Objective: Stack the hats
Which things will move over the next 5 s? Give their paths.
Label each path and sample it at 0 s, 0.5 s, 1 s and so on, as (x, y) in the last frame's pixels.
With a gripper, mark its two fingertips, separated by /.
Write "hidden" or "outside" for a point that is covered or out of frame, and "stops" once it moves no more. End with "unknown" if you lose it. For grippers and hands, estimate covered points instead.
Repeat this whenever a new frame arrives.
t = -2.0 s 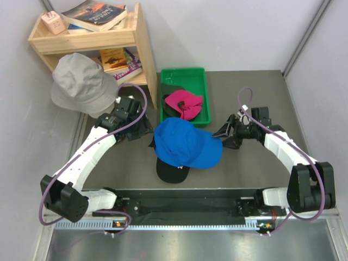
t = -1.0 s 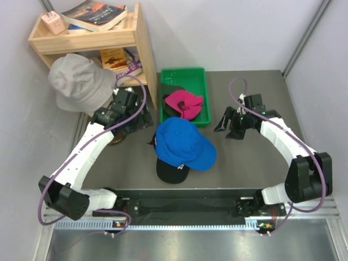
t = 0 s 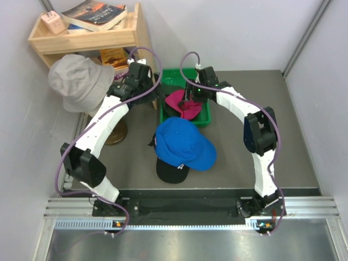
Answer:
pink cap: (185, 104) (185, 104) (185, 104) (184, 104) (189, 92) (188, 76) (189, 70) (190, 69) (193, 77) (198, 83) (197, 82)
robot's left gripper: (148, 99)/(163, 95) (150, 96)/(166, 92) (150, 97)/(166, 93) (147, 96)/(164, 93) (151, 85)/(167, 83) (169, 72)/(183, 72) (184, 77)/(199, 80) (183, 79)/(191, 80) (193, 75)/(193, 75) (203, 74)/(203, 74) (207, 69)/(207, 69)
robot's right gripper: (183, 101)/(193, 102) (189, 104)/(201, 103) (190, 110)/(201, 109) (192, 109)/(196, 109) (194, 86)/(194, 86) (193, 67)/(193, 67) (191, 69)/(191, 69) (189, 69)/(189, 69) (194, 68)/(196, 69) (224, 84)/(231, 91) (223, 96)/(224, 106)

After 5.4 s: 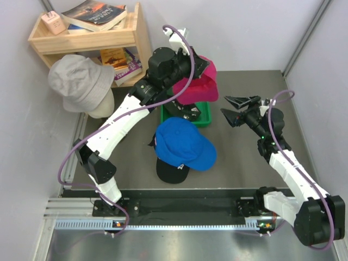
pink cap: (197, 82) (203, 83) (201, 82) (199, 82) (196, 76) (192, 82) (181, 93) (171, 106) (171, 124) (175, 134) (184, 133)
robot's left gripper: (208, 62)/(208, 62) (211, 62)/(211, 62) (210, 60)/(210, 60) (211, 62)/(211, 62) (205, 67)/(205, 67) (175, 86)/(175, 86) (121, 91)/(145, 93) (109, 92)/(134, 92) (110, 94)/(134, 93) (119, 99)/(142, 98) (138, 122)/(156, 124)
robot's right gripper: (225, 97)/(222, 108) (225, 91)/(219, 102) (227, 87)/(219, 98) (222, 90)/(214, 101) (214, 92)/(212, 93) (214, 90)/(214, 90) (220, 87)/(220, 87) (192, 103)/(192, 103) (189, 118)/(189, 118) (203, 130)/(203, 130) (211, 132)/(211, 132)

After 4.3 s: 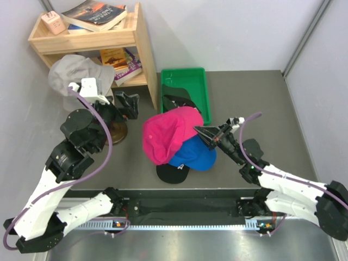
blue cap: (184, 145) (184, 145) (184, 145) (185, 145) (186, 147) (187, 148) (187, 149) (187, 150) stops
pink cap: (171, 134) (180, 133) (185, 133) (184, 134) (186, 137) (186, 138) (187, 138) (187, 138) (188, 140) stops
robot's left gripper: (114, 96)/(137, 95) (129, 109)/(150, 109) (140, 134)/(157, 135) (141, 147)/(155, 147) (141, 152)/(153, 152) (142, 151)/(154, 151) (142, 149)/(154, 149) (141, 148)/(153, 149) (141, 155)/(153, 155) (142, 157)/(155, 156) (132, 150)/(152, 148)
robot's right gripper: (194, 127)/(194, 127) (209, 133)/(209, 133) (210, 133)/(210, 134) (210, 136)/(210, 136) (212, 143)/(212, 143) (216, 135)/(214, 143) (211, 129)/(211, 130) (212, 134)/(212, 134) (212, 135)/(212, 135) (214, 138)/(214, 138) (215, 133)/(227, 140)

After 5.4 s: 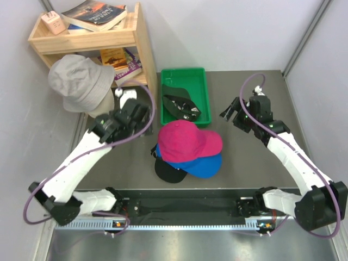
dark green cap: (180, 103) (180, 103) (180, 103) (181, 104) (182, 104) (183, 92) (189, 95) (192, 102) (189, 103) (195, 93) (205, 77)
robot's left gripper: (125, 131)/(147, 128) (148, 102)/(166, 100) (160, 98)/(176, 95) (162, 99)/(169, 98) (166, 97)/(166, 97) (174, 79)/(174, 79) (179, 86)/(179, 86) (188, 95)/(188, 95) (186, 96)/(186, 96) (175, 85)/(186, 103) (146, 83)/(166, 94)
robot's right gripper: (221, 115)/(234, 123) (225, 94)/(237, 102) (234, 84)/(246, 91) (244, 81)/(256, 89) (246, 77)/(257, 85) (240, 64)/(250, 72) (207, 67)/(212, 78) (203, 80)/(205, 93) (202, 89)/(203, 96) (206, 88)/(206, 88) (227, 68)/(227, 68)

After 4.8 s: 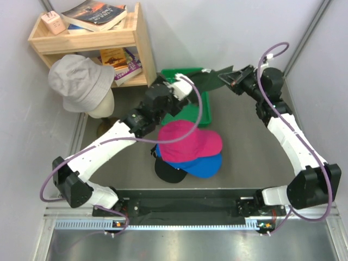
dark green cap: (201, 85) (209, 69) (167, 100) (159, 137) (175, 136) (181, 138) (183, 139) (184, 140) stops
robot's left gripper: (160, 85)/(176, 99) (136, 68)/(158, 71) (126, 63)/(148, 58) (114, 74)/(136, 68) (117, 80)/(138, 74) (126, 91)/(146, 88) (137, 106)/(156, 105) (145, 126)/(162, 127) (145, 129)/(162, 130) (145, 129)/(162, 130) (141, 120)/(160, 120)
robot's right gripper: (220, 76)/(220, 76) (228, 65)/(228, 65) (187, 93)/(187, 93) (178, 130)/(178, 130) (198, 130)/(198, 130) (205, 133)/(205, 133) (207, 134)/(207, 134) (208, 138)/(208, 138) (209, 141)/(209, 141) (210, 142)/(210, 142) (216, 138)/(226, 145)

